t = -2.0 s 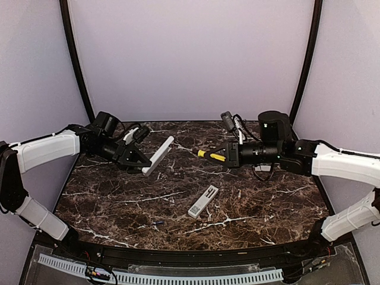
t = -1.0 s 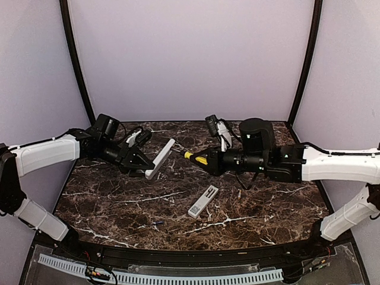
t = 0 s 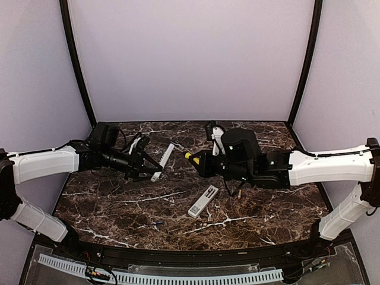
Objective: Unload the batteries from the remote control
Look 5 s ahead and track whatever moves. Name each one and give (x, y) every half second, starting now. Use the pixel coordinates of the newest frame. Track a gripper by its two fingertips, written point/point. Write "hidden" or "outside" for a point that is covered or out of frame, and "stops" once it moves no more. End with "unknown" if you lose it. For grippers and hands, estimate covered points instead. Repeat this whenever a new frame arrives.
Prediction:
white remote control: (163, 163) (161, 167) (160, 172) (160, 172) (160, 172) (160, 173) (161, 173) (160, 174) (160, 175) (160, 183) (161, 190)
yellow-handled screwdriver: (191, 157) (190, 164) (190, 169) (190, 167) (189, 166) (189, 166) (189, 166) (188, 165) (188, 165) (197, 162) (206, 159)
red battery: hidden hidden hidden hidden hidden hidden (176, 155) (176, 157) (176, 158) (175, 172) (174, 185)
robot's left gripper: (157, 177)/(161, 170) (154, 184)/(159, 177) (153, 184)/(159, 177) (154, 185)/(160, 178) (154, 185)/(160, 178) (154, 185)/(160, 178) (155, 186)/(159, 178) (154, 187)/(159, 180) (154, 188)/(158, 182) (152, 199)/(157, 194) (153, 202)/(159, 197)
robot's right gripper: (191, 157)/(194, 157) (193, 152)/(196, 152) (189, 170)/(192, 170) (189, 166)/(192, 166) (188, 167)/(191, 167) (185, 168)/(188, 169) (188, 165)/(191, 166) (188, 165)/(191, 166) (186, 163)/(189, 164) (203, 152)/(205, 154) (205, 158)/(208, 159)

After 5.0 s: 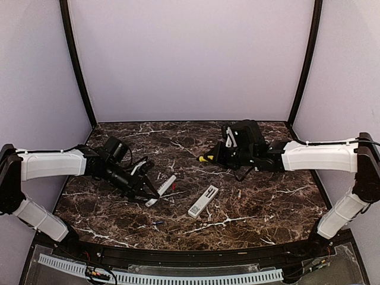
white remote control: (161, 191) (162, 182) (158, 180) (158, 183) (163, 188) (165, 188) (174, 193) (214, 255) (227, 275) stops
yellow-handled screwdriver: (205, 159) (207, 174) (210, 186) (217, 204) (221, 208) stops
red battery: (173, 185) (178, 175) (172, 173) (175, 176) (183, 180) (188, 180) (194, 184) (215, 244) (221, 264) (221, 264) hidden
robot's left gripper: (152, 202)/(158, 197) (154, 195)/(156, 189) (151, 194)/(149, 188) (149, 196)/(147, 190) (156, 203)/(153, 198) (159, 202)/(155, 195) (160, 197)/(153, 188) (164, 177)/(166, 175) (158, 181)/(167, 184) (153, 181)/(164, 184) (149, 180)/(162, 183)
robot's right gripper: (205, 157)/(208, 158) (206, 173)/(209, 174) (206, 180)/(216, 182) (211, 159)/(222, 155) (185, 172)/(185, 160) (178, 170)/(177, 168) (179, 176)/(177, 174) (185, 167)/(185, 167) (206, 180)/(217, 176) (218, 253)/(238, 243) (211, 273)/(236, 262)

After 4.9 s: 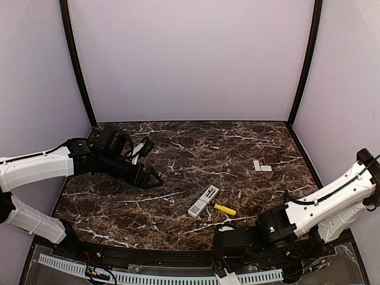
white remote control: (227, 275) (227, 275) (216, 245) (186, 176) (172, 144) (167, 149) (165, 152) (168, 150) stops
red battery: hidden hidden hidden (175, 126) (176, 127) (175, 138) (175, 147) (175, 144) stops
robot's left gripper: (150, 180)/(162, 183) (147, 180)/(161, 183) (147, 175)/(159, 179) (163, 161)/(173, 166) (174, 155)/(178, 157) (165, 153)/(168, 155) (162, 160)/(163, 164) (166, 158)/(168, 163) stops
robot's right gripper: (213, 270)/(238, 259) (211, 276)/(231, 267) (207, 235)/(220, 233) (168, 139)/(181, 140) (166, 132)/(178, 134) (180, 116)/(202, 122) (190, 138)/(200, 137) (187, 150)/(190, 149) (184, 154)/(186, 154) (182, 151)/(183, 150) (175, 151)/(177, 150)

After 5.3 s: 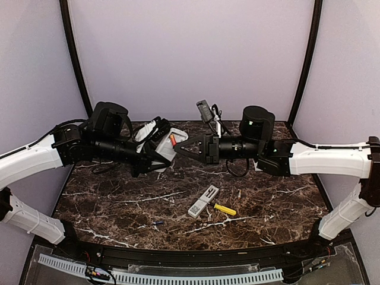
white remote control: (169, 150) (169, 151) (169, 152) (169, 153) (169, 156) (169, 161) (170, 168) (167, 175) (164, 183) (166, 193) (172, 201)
red battery: (174, 142) (174, 143) (175, 144) (177, 142) (178, 143) (180, 147) (184, 153) (189, 182) (191, 204) stops
robot's left gripper: (168, 160)/(170, 164) (168, 160)/(170, 164) (168, 162)/(169, 166) (168, 163)/(169, 167) (166, 169)/(167, 173) (168, 175)/(170, 177) (167, 178)/(169, 181) (158, 184)/(161, 187) (158, 190)/(161, 192) (164, 203)/(167, 203) (161, 200)/(172, 202)
robot's right gripper: (175, 149)/(175, 149) (175, 150)/(175, 150) (176, 152)/(176, 152) (183, 147)/(183, 146) (183, 148)/(184, 147) (184, 152)/(185, 152) (189, 154)/(190, 153) (195, 158)/(200, 158) (199, 160)/(206, 159) (208, 157)/(216, 157) (212, 156)/(223, 157)

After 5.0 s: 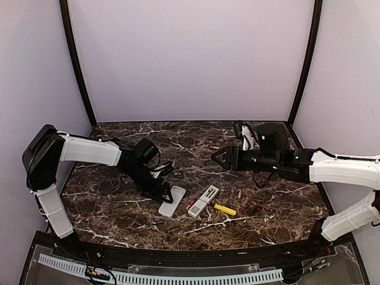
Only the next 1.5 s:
robot's left gripper: (160, 200)/(172, 201) (140, 167)/(154, 166) (75, 153)/(92, 145) (75, 152)/(93, 145)
robot's right gripper: (212, 156)/(223, 157) (233, 145)/(251, 149) (281, 138)/(299, 143) (287, 137)/(307, 139)

